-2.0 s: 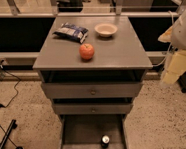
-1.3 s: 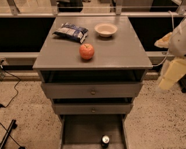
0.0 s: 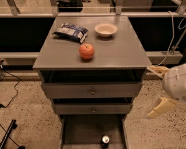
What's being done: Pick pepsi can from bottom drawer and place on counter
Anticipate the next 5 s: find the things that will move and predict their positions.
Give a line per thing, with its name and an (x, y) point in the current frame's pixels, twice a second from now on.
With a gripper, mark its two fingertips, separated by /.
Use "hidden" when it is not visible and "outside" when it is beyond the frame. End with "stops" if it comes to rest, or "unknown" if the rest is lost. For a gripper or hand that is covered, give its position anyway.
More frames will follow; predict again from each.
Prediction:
white gripper with yellow fingers: (147, 68)/(145, 117) (142, 83)/(135, 127) (140, 85)/(132, 127) (138, 90)/(130, 130) (137, 99)/(129, 136) (132, 108)/(125, 143) (120, 116)/(118, 148) (119, 116)/(117, 148) (117, 117)/(114, 148) (115, 120)/(111, 148) (113, 123)/(110, 148)

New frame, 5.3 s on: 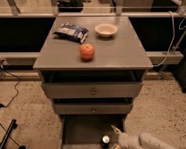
blue pepsi can: (105, 141) (105, 141) (105, 141) (105, 141) (105, 141) (105, 141) (105, 141) (104, 140) (107, 137) (111, 133) (114, 130)
white gripper with yellow fingers: (112, 126)/(109, 148) (108, 126)/(106, 148) (108, 127)/(106, 148) (109, 128)/(107, 148) (108, 130)/(105, 148) (107, 131)/(103, 147) (105, 131)/(102, 146) (103, 132)/(101, 144) (105, 130)/(103, 141) (109, 126)/(106, 137) (112, 123)/(109, 135)

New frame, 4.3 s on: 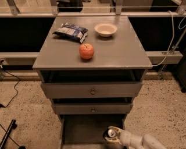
blue pepsi can: (110, 134) (113, 131) (119, 131) (126, 132) (133, 133) (132, 132) (130, 126) (128, 117) (126, 96) (125, 79) (125, 79)
white gripper with yellow fingers: (108, 127)/(105, 138) (111, 124)/(108, 136) (117, 123)/(115, 137) (124, 123)/(124, 140) (132, 123)/(133, 143) (130, 121)/(131, 142) (125, 116)/(128, 136) (122, 109)/(124, 126) (119, 87)/(121, 102) (118, 71)/(119, 83) (118, 71)/(119, 83)

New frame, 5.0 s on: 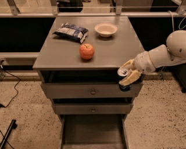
blue pepsi can: (125, 79) (124, 79) (124, 82) (124, 85) (129, 82) (132, 74) (129, 60) (126, 53) (124, 50) (125, 49) (125, 48)
white gripper with yellow fingers: (118, 71)/(119, 83) (118, 71)/(119, 83) (118, 74)/(119, 89) (118, 77)/(119, 95) (122, 72)/(123, 90) (125, 63)/(125, 80) (123, 49)/(122, 63) (122, 42)/(120, 54) (121, 40)/(119, 50) (123, 39)/(119, 49) (127, 35)/(122, 53)

